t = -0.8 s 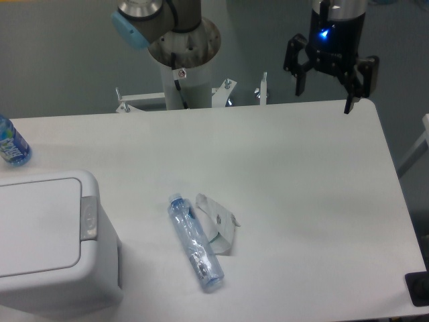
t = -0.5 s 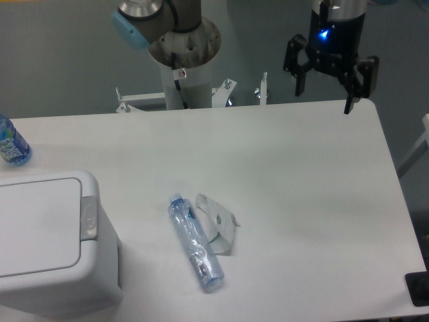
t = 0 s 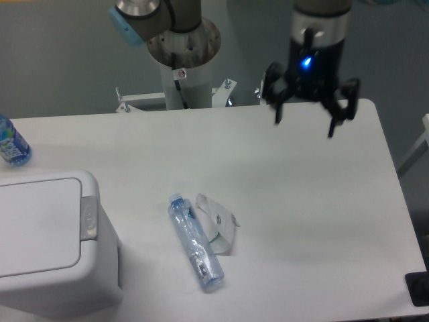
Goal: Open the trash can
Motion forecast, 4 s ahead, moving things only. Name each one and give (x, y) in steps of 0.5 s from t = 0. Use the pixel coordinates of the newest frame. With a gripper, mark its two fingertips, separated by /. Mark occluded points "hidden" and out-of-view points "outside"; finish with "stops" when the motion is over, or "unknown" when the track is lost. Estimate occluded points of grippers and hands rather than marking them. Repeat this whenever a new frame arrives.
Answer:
gripper: (334, 125)/(286, 112) (252, 180)/(201, 173) (194, 207)/(141, 198) (165, 225)/(111, 215) (151, 231)/(98, 220) (152, 231)/(98, 221) (152, 232)/(99, 222) (152, 234)/(99, 224) (158, 230)/(101, 218)

